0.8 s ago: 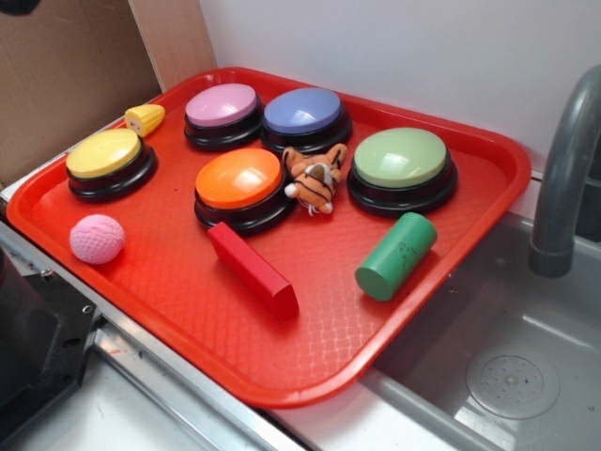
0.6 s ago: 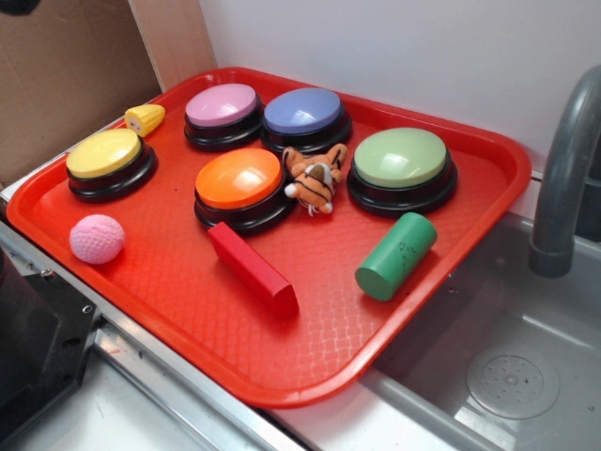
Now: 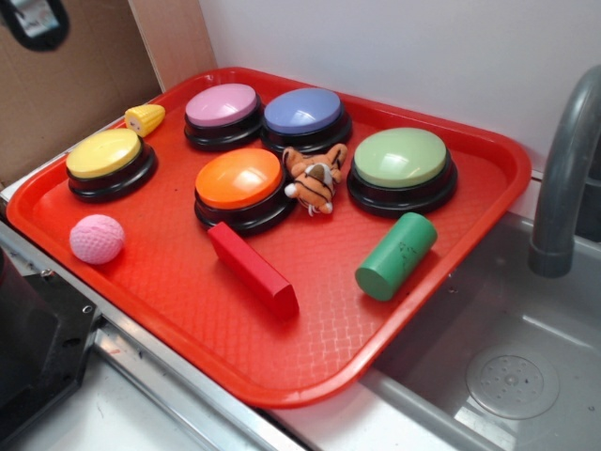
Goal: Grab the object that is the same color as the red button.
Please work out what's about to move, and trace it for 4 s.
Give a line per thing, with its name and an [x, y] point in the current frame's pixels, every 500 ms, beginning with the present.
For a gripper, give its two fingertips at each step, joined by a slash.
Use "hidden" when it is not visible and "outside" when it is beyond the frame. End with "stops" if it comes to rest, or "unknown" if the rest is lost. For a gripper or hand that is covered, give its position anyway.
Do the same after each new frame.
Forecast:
red rectangular block: [253, 270] [253, 270] [253, 270] [253, 270] [253, 270] [253, 272] [234, 238] [182, 161] [138, 101]
robot's right gripper: [41, 14]/[66, 38] [157, 54]/[137, 112] [248, 136]/[208, 194] [284, 217]/[237, 269] [284, 253]/[242, 306] [281, 262]/[257, 295] [266, 239]/[251, 271] [196, 150]/[204, 171] [95, 66]/[125, 76]

